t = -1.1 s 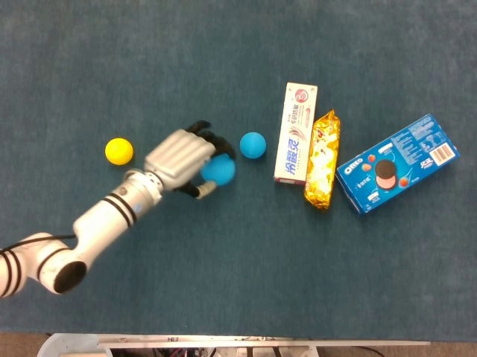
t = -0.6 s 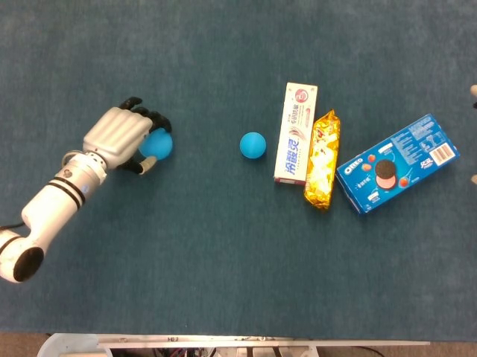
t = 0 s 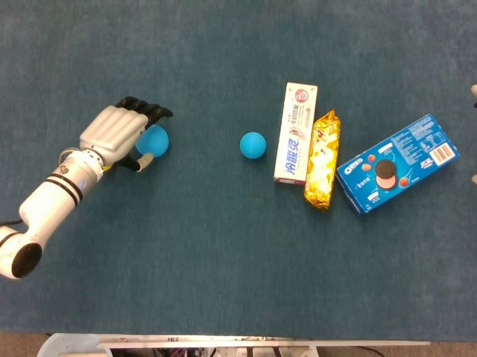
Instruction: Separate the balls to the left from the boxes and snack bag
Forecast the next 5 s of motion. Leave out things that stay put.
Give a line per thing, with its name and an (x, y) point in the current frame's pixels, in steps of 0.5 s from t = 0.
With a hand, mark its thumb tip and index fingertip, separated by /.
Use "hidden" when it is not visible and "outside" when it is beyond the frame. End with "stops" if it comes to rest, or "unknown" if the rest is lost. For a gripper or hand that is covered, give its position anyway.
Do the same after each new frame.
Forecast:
small blue ball: (253, 145) (253, 145) (253, 145) (253, 145) (253, 145) (253, 146) (240, 145) (207, 148) (178, 160) (160, 172) (168, 174)
left robot hand: (151, 155)/(171, 115) (195, 158)/(216, 119) (223, 160)/(244, 127) (235, 161)/(255, 128) (245, 161)/(265, 130) (248, 158)/(263, 132) (235, 157)/(250, 132) (201, 161)/(216, 135) (172, 174)/(188, 146) (154, 186)/(169, 158) (152, 188)/(171, 155)
right robot hand: (474, 178)/(473, 89) (473, 178)/(472, 89) (476, 181)/(476, 91) outside outside outside outside (472, 181)/(472, 91) (465, 180)/(463, 91) stops

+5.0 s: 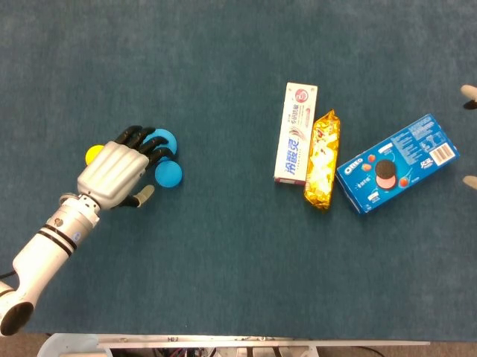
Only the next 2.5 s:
left robot hand: (152, 188)/(171, 155) (152, 173)/(172, 134) (83, 120)/(88, 71) outside outside outside

